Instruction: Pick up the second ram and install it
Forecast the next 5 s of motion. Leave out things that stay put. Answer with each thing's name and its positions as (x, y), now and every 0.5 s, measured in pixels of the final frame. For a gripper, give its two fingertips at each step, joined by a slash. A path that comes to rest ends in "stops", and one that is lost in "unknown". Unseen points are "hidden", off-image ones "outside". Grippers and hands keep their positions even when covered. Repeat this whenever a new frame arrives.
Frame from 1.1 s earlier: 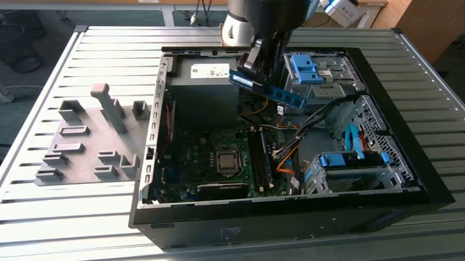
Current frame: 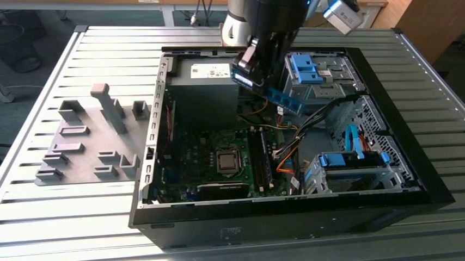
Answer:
blue RAM stick: (266, 90) (265, 90) (265, 91) (264, 91) (264, 92) (263, 92) (262, 94) (262, 95) (261, 97) (261, 98) (260, 102)
gripper: (260, 94)/(259, 95) (260, 94)/(259, 96) (261, 95)/(259, 96) (261, 95)/(259, 96) (261, 95)/(259, 96) (261, 96)/(259, 97) (261, 97)/(258, 97) (261, 98)/(258, 98) (260, 100)/(258, 100) (260, 103)/(257, 103) (259, 106)/(257, 106)

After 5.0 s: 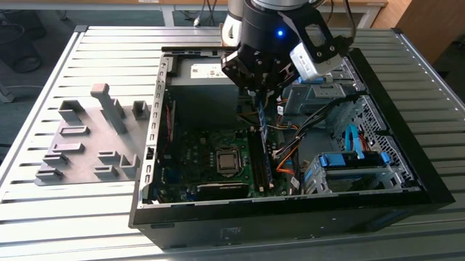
blue RAM stick: (260, 102) (260, 104) (260, 105) (261, 105) (261, 109) (261, 113) (261, 117) (260, 120) (260, 123) (260, 126) (259, 128)
gripper: (259, 106)/(257, 106) (259, 109)/(257, 109) (259, 109)/(257, 109) (260, 109)/(257, 109) (259, 112)/(257, 112) (259, 115)/(257, 115) (258, 118)/(256, 118) (258, 122)/(256, 122) (258, 124)/(256, 125) (258, 127)/(256, 127) (258, 129)/(255, 129)

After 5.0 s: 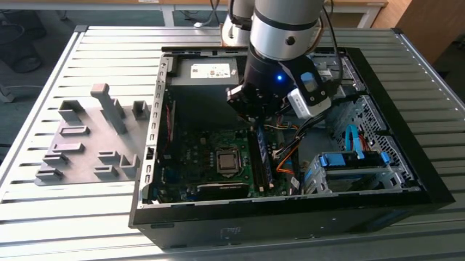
blue RAM stick: (259, 128) (258, 131) (258, 134) (258, 137) (258, 139) (257, 143) (257, 146) (257, 148) (256, 149) stops
gripper: (258, 129)/(255, 129) (257, 131)/(255, 131) (256, 133)/(254, 133) (256, 135)/(254, 135) (256, 138)/(254, 138) (256, 141)/(254, 141) (256, 145)/(254, 145) (256, 146)/(254, 147) stops

